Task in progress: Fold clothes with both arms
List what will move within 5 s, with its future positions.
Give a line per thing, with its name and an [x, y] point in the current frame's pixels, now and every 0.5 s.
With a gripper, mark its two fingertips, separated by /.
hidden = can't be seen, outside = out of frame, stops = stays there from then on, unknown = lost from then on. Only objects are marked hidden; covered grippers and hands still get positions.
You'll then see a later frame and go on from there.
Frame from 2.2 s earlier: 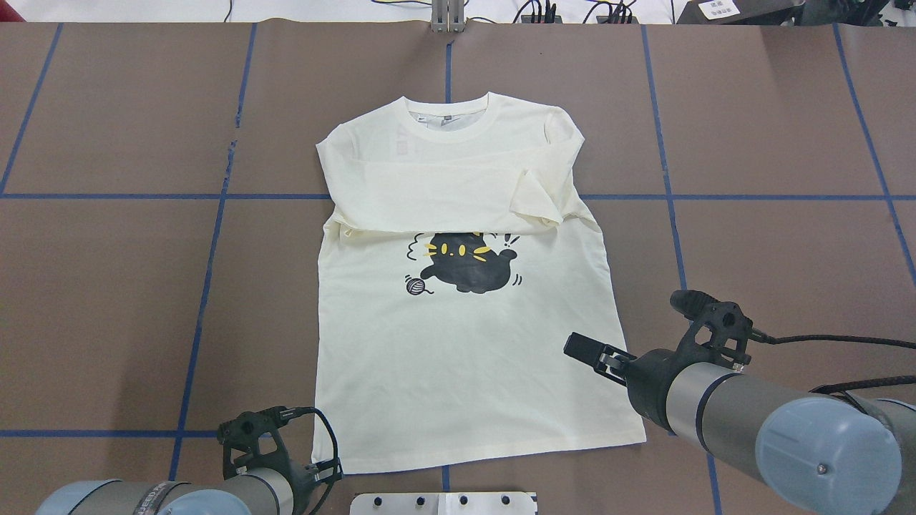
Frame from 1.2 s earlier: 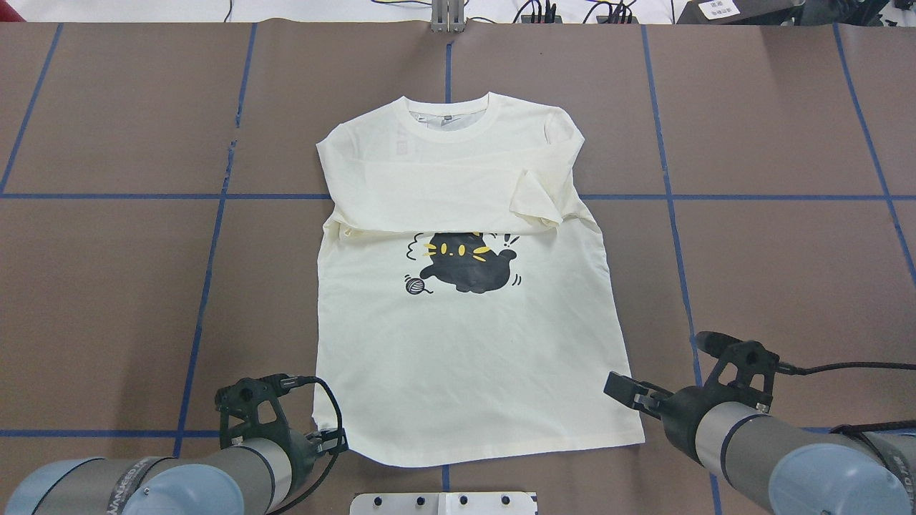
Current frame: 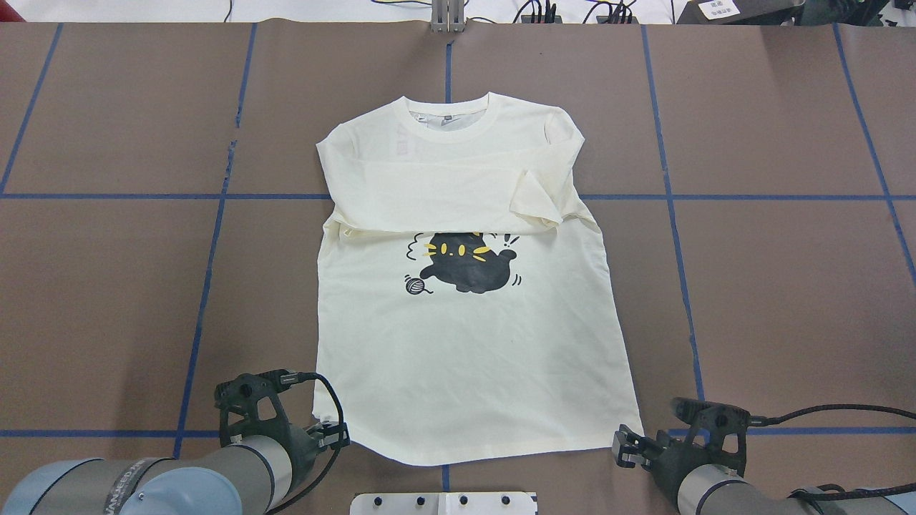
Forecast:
white cat-print shirt: [467, 286] [467, 286] [467, 286] [467, 286] [467, 286] [471, 302] [469, 339] [465, 269] [464, 256] [462, 246] [462, 245]
robot's left gripper: [326, 427]/[327, 427] [327, 429]/[328, 428] [327, 428]/[328, 428] [328, 428]/[329, 428] [329, 428]/[330, 428] [322, 433]/[323, 433] [269, 438]/[270, 437] [289, 295]/[290, 295] [309, 194]/[311, 194] [326, 164]/[327, 164] [323, 171]/[324, 172]
robot's right gripper: [622, 430]/[658, 436] [624, 428]/[652, 432] [632, 430]/[648, 432] [633, 431]/[644, 433] [637, 429]/[637, 430] [664, 428]/[665, 428] [691, 401]/[692, 401] [674, 285]/[675, 286] [636, 192]/[636, 192] [602, 167]/[603, 167] [591, 171]/[592, 171]

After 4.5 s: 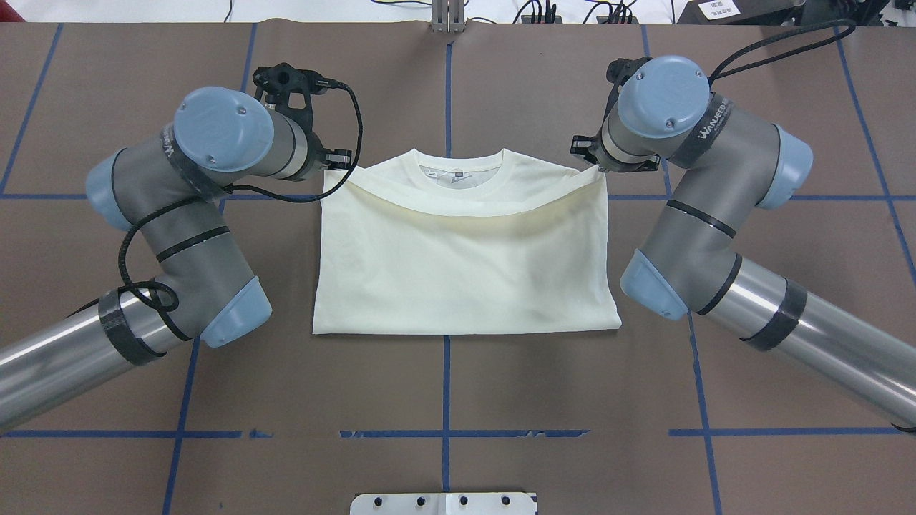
white cat-print shirt: [462, 246] [462, 245] [461, 244] [461, 243] [461, 243] [461, 243] [461, 243] [450, 242] [403, 218] [378, 190] [368, 181]
robot's left gripper: [326, 163]/[327, 164] [323, 171]/[324, 171] [318, 175]/[340, 178] [308, 222]/[355, 228] [303, 283]/[346, 286] [308, 307]/[345, 309] [322, 313]/[329, 314] [294, 284]/[295, 284] [257, 159]/[258, 159] [273, 79]/[274, 79] [250, 67]/[273, 73]
robot's right gripper: [603, 167]/[604, 167] [591, 171]/[592, 171] [572, 167]/[596, 171] [558, 148]/[608, 157] [562, 148]/[611, 157] [563, 148]/[612, 157] [563, 148]/[612, 157] [563, 149]/[612, 158] [563, 149]/[612, 159] [562, 148]/[612, 158] [536, 152]/[585, 165]

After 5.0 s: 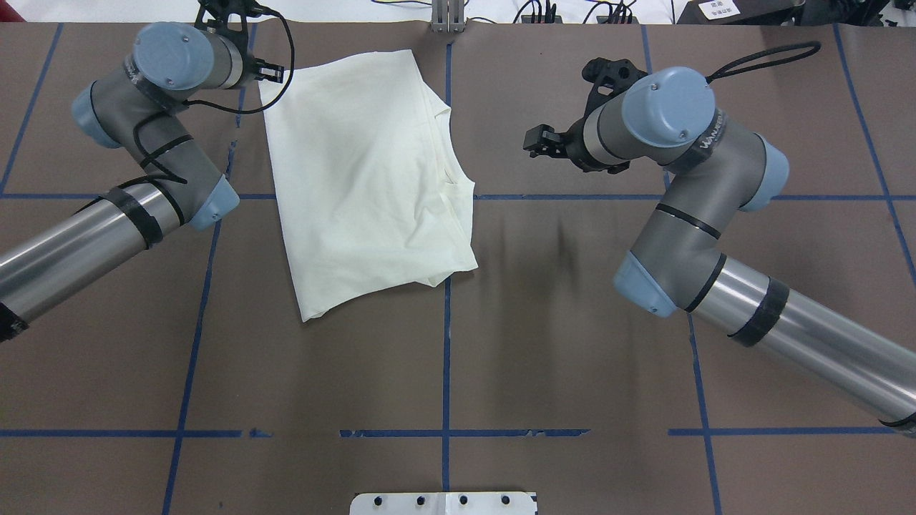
white cat-print shirt: [368, 180] [368, 180] [368, 180] [368, 180] [368, 180] [368, 180] [385, 192] [431, 222] [449, 236] stops
robot's left gripper: [248, 67]/[273, 73] [223, 84]/[271, 96] [221, 97]/[269, 109] [222, 98]/[269, 111] [222, 100]/[269, 112] [222, 100]/[269, 112] [225, 102]/[271, 114] [228, 105]/[274, 117] [249, 118]/[295, 125] [298, 193]/[344, 190] [330, 289]/[363, 274]
robot's right gripper: [533, 152]/[581, 165] [464, 152]/[505, 171] [456, 179]/[485, 191] [457, 192]/[484, 201] [458, 197]/[480, 204] [463, 201]/[464, 201] [479, 210]/[479, 211] [534, 280]/[535, 280] [531, 283]/[557, 287] [547, 282]/[599, 291] [556, 282]/[607, 293]

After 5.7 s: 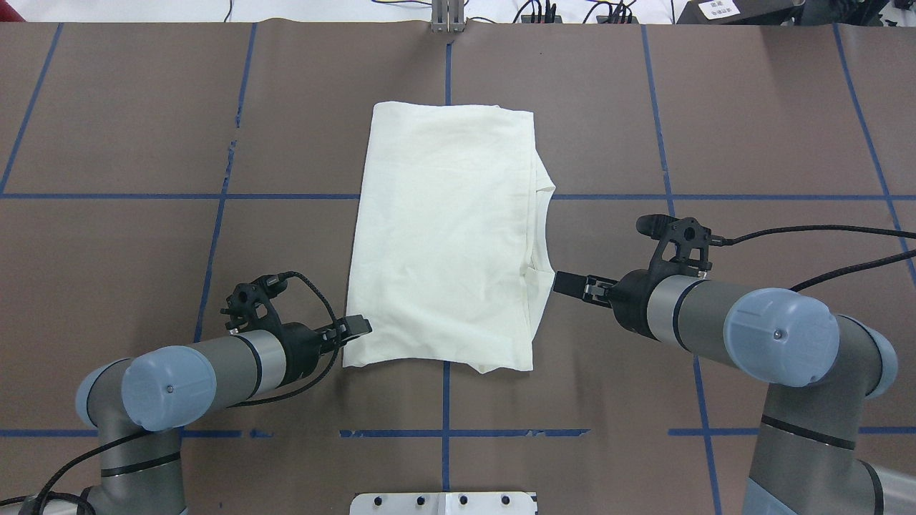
robot's left gripper: [341, 340]/[369, 326] [337, 350]/[367, 337] [340, 359]/[370, 347] [344, 361]/[372, 350] [362, 355]/[364, 354] [366, 354]/[367, 353] stops
robot's right gripper: [556, 280]/[607, 292] [557, 280]/[608, 292] [558, 280]/[608, 292] [558, 280]/[609, 291] [558, 280]/[609, 292] [546, 276]/[593, 304] [518, 310]/[563, 341] [510, 325]/[552, 354] [497, 324]/[533, 349] stops

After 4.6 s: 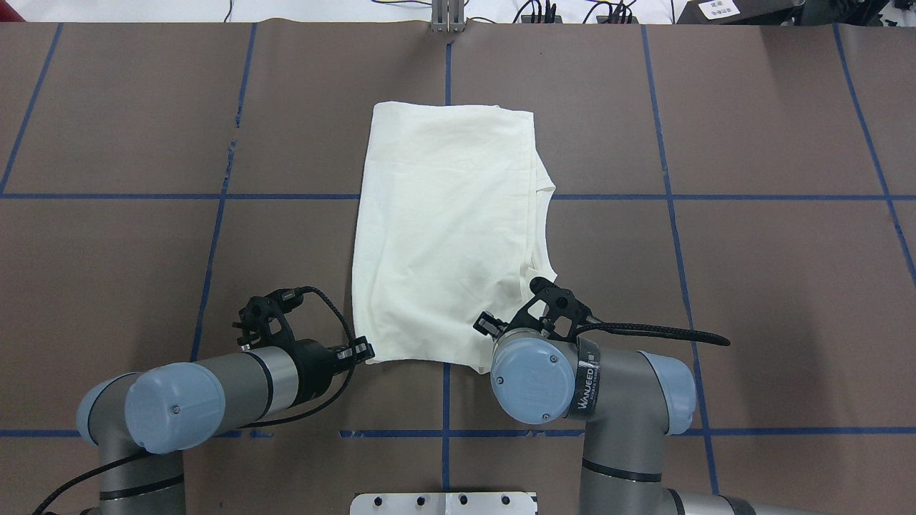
white cat-print shirt: [451, 236] [451, 236] [451, 236] [452, 238] [449, 292] [451, 311] [454, 306] [457, 295] [460, 285] [461, 279] [462, 274]
robot's left gripper: [370, 351]/[371, 350] [370, 350]/[371, 350] [370, 351]/[371, 350] [369, 349]/[370, 349] [342, 368]/[344, 367] [344, 393]/[346, 392] [367, 352]/[369, 351] [370, 288]/[371, 287] [372, 247]/[373, 247] [377, 236]/[378, 235] [371, 229]/[373, 228]
robot's right gripper: [499, 328]/[533, 351] [501, 330]/[532, 351] [514, 340]/[517, 341] [514, 331]/[516, 333] [531, 350]/[534, 353] [546, 369]/[549, 371] [539, 321]/[542, 323] [534, 282]/[537, 284] [535, 264]/[538, 265] [527, 245]/[529, 247] [531, 238]/[534, 240]

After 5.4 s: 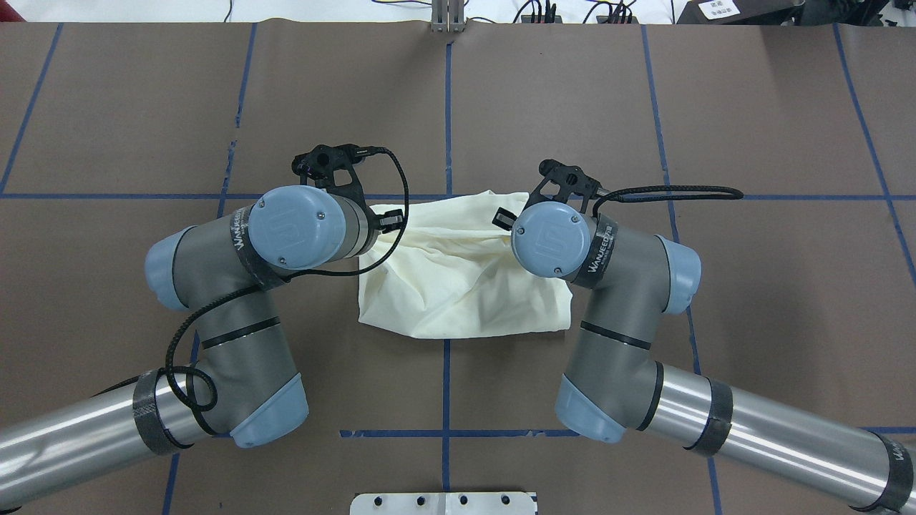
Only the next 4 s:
robot's left gripper: [369, 229]/[382, 227] [342, 217]/[396, 214] [340, 216]/[395, 213] [336, 217]/[391, 214] [339, 223]/[394, 219] [347, 272]/[397, 269] [370, 294]/[406, 290] [381, 294]/[400, 292] [386, 298]/[388, 298]
robot's right gripper: [516, 223]/[545, 236] [487, 226]/[539, 242] [484, 243]/[535, 252] [506, 211]/[555, 219] [549, 166]/[598, 173] [554, 150]/[604, 157] stops

